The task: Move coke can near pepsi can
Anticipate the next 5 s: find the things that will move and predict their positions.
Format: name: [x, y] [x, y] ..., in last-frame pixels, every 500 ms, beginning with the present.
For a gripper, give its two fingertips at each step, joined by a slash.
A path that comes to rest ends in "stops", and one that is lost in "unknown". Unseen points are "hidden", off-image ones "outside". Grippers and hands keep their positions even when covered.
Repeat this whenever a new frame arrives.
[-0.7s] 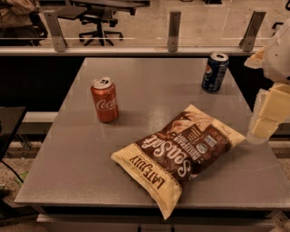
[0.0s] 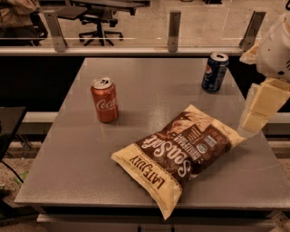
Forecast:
red Coca-Cola can: [105, 100] [105, 100] [105, 100] [105, 100] [105, 100] [105, 100] [105, 100] [105, 100] [105, 99] [110, 95] [124, 86]
robot gripper: [245, 135]/[244, 121] [210, 107]/[211, 97] [177, 94]/[179, 85] [149, 91]/[151, 82] [127, 95]/[130, 85] [118, 101]/[121, 89] [110, 106]/[113, 92] [108, 110]/[110, 93] [106, 105]/[106, 91] [110, 97]/[109, 87] [123, 88]/[122, 78]

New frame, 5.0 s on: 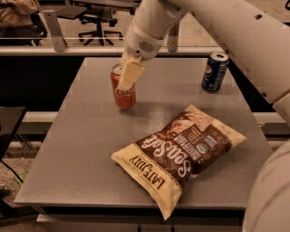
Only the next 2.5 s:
red Coca-Cola can: [124, 86] [145, 81] [167, 77] [183, 73] [186, 70] [186, 68]
robot gripper: [123, 88]/[122, 78] [144, 83]/[143, 74] [165, 77]/[163, 69] [181, 73]/[179, 65] [183, 70]/[181, 63] [184, 68]/[182, 61]

